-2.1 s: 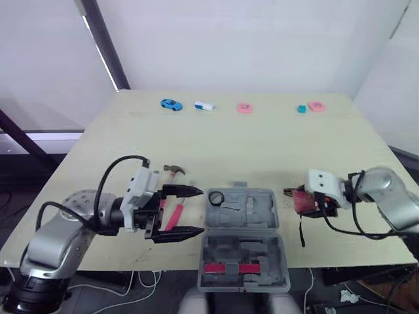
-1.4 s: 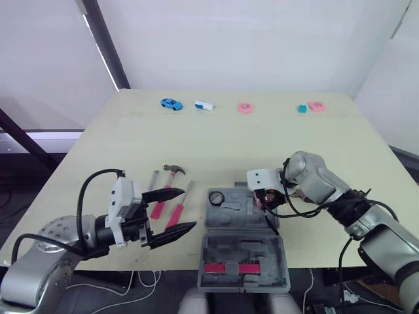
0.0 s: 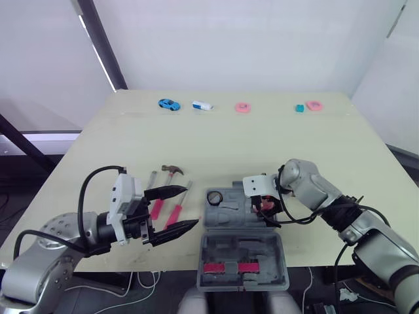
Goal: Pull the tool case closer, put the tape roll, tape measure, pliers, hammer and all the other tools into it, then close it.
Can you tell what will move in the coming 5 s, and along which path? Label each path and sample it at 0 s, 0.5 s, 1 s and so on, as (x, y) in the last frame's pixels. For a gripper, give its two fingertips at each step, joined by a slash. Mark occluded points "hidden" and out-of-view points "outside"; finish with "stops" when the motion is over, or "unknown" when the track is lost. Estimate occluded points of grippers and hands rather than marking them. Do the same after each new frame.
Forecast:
left gripper: (188, 188)/(199, 220) (189, 189)/(199, 221) (190, 189)/(200, 221) (191, 189)/(200, 222) (189, 187)/(199, 220) (182, 186)/(194, 215) (153, 195)/(169, 217) (119, 208)/(140, 221) (84, 220)/(111, 226) (117, 197)/(140, 211) (161, 194)/(174, 223)
right gripper: (256, 196)/(257, 215) (258, 191)/(256, 208) (259, 187)/(256, 201) (261, 183)/(255, 194) (262, 192)/(257, 203) (261, 192)/(256, 203) (300, 206)/(289, 216) (349, 223)/(331, 233) (398, 241)/(373, 249) (365, 209)/(346, 226) (321, 183)/(311, 205)

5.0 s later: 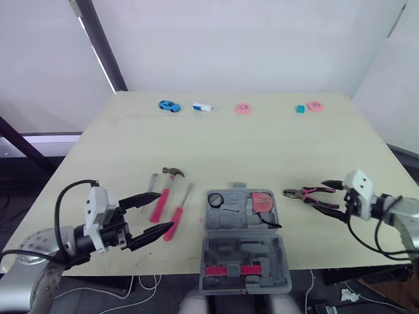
pink and black pliers: (310, 196) (310, 196) (310, 196) (310, 196) (310, 196) (310, 196) (310, 196) (310, 196) (310, 196) (311, 199) (310, 213)
left gripper: (161, 194)/(174, 223) (168, 190)/(180, 220) (172, 189)/(184, 218) (175, 188)/(186, 217) (174, 187)/(185, 217) (174, 189)/(185, 219) (174, 189)/(184, 219) (174, 190)/(184, 220) (174, 190)/(184, 220) (175, 190)/(186, 220) (181, 190)/(190, 221)
right gripper: (321, 183)/(311, 205) (294, 173)/(291, 197) (294, 175)/(292, 198) (294, 177)/(292, 200) (292, 181)/(291, 203) (291, 183)/(290, 204) (291, 183)/(290, 204) (297, 183)/(296, 204) (307, 185)/(305, 203) (306, 191)/(307, 207) (304, 206)/(308, 222)

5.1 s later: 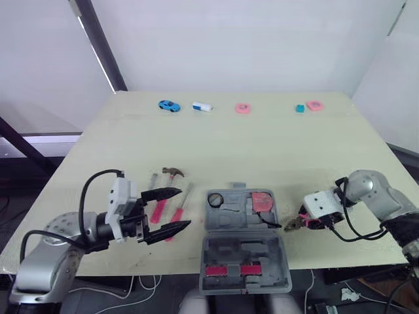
pink and black pliers: (310, 215) (308, 215) (308, 215) (308, 215) (308, 215) (308, 215) (305, 214) (303, 212) (302, 210) (300, 208) (297, 204)
left gripper: (182, 190)/(191, 221) (186, 190)/(194, 222) (189, 190)/(196, 222) (196, 191)/(200, 224) (198, 192)/(201, 226) (200, 192)/(202, 227) (199, 192)/(202, 226) (199, 192)/(201, 228) (201, 196)/(198, 235) (201, 197)/(195, 238) (197, 196)/(193, 235)
right gripper: (303, 209)/(308, 225) (299, 202)/(315, 226) (319, 201)/(331, 231) (329, 214)/(310, 234) (322, 228)/(300, 229) (308, 219)/(288, 221) (304, 221)/(289, 226) (306, 222)/(297, 226) (309, 222)/(302, 225) (311, 219)/(305, 223) (311, 212)/(307, 218)

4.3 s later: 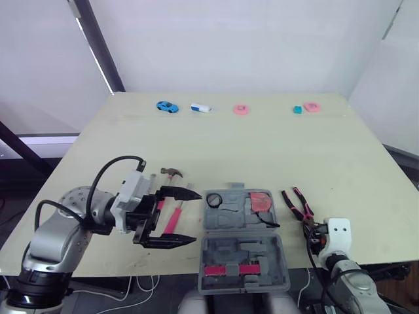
pink and black pliers: (301, 209) (298, 206) (296, 202) (270, 201) (252, 208) (238, 213) (234, 215) stops
left gripper: (202, 198)/(196, 239) (198, 196)/(194, 236) (194, 195)/(191, 233) (182, 193)/(180, 230) (170, 196)/(168, 231) (166, 196)/(165, 230) (166, 194)/(165, 228) (168, 194)/(167, 229) (169, 196)/(169, 230) (171, 197)/(171, 231) (161, 192)/(171, 221)
right gripper: (311, 222)/(304, 225) (311, 215)/(306, 220) (310, 208)/(308, 215) (288, 199)/(288, 210) (266, 205)/(265, 211) (254, 208)/(253, 214) (251, 212)/(250, 218) (242, 208)/(241, 214) (233, 204)/(232, 209) (233, 208)/(233, 211) (241, 193)/(241, 196)

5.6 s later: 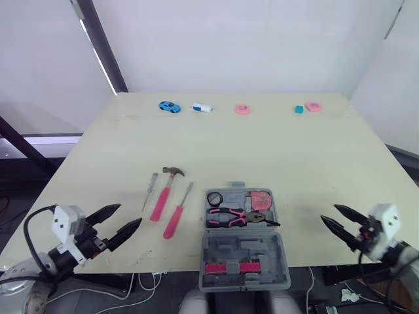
pink tape measure: (262, 201) (262, 201) (262, 201) (262, 201) (262, 201) (262, 201) (262, 201) (263, 194) (263, 187) (261, 183) (261, 181)
pink and black pliers: (234, 218) (234, 218) (234, 218) (234, 218) (234, 218) (234, 218) (234, 218) (236, 208) (237, 201) (236, 197) (236, 195)
grey tool case: (244, 240) (244, 240) (244, 240) (244, 240) (244, 240) (244, 240) (244, 240) (244, 229) (244, 220) (244, 215) (243, 213)
black tape roll: (215, 199) (215, 199) (215, 199) (215, 199) (215, 199) (215, 199) (215, 199) (218, 190) (219, 183) (218, 180) (218, 179)
left gripper: (121, 204)/(142, 218) (112, 222)/(133, 237) (145, 225)/(156, 239) (183, 228)/(184, 230) (195, 228)/(196, 231) (202, 229)/(203, 231) (209, 230)/(209, 232) (211, 218)/(212, 220) (212, 210)/(213, 212) (213, 207)/(213, 209) (213, 205)/(213, 207)
right gripper: (333, 205)/(320, 215) (363, 224)/(344, 237) (341, 224)/(327, 240) (296, 226)/(295, 230) (278, 228)/(278, 230) (276, 229)/(276, 231) (274, 230)/(274, 231) (273, 221)/(274, 223) (272, 213)/(273, 214) (271, 207)/(272, 209) (271, 205)/(272, 207)

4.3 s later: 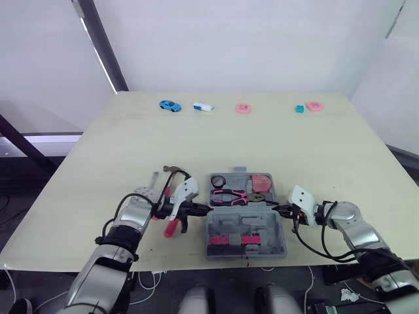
left gripper: (213, 208)/(213, 210) (213, 206)/(213, 208) (213, 204)/(213, 205) (213, 203)/(213, 204) (212, 203)/(212, 204) (213, 204)/(213, 205) (206, 201)/(206, 203) (174, 197)/(175, 198) (147, 194)/(155, 195) (131, 191)/(148, 192) (115, 189)/(142, 190)
right gripper: (272, 208)/(272, 209) (271, 206)/(272, 208) (271, 204)/(271, 206) (270, 203)/(271, 205) (269, 201)/(270, 203) (270, 202)/(271, 203) (282, 202)/(282, 204) (310, 201)/(307, 205) (325, 197)/(318, 208) (324, 193)/(315, 211) (324, 188)/(312, 215)

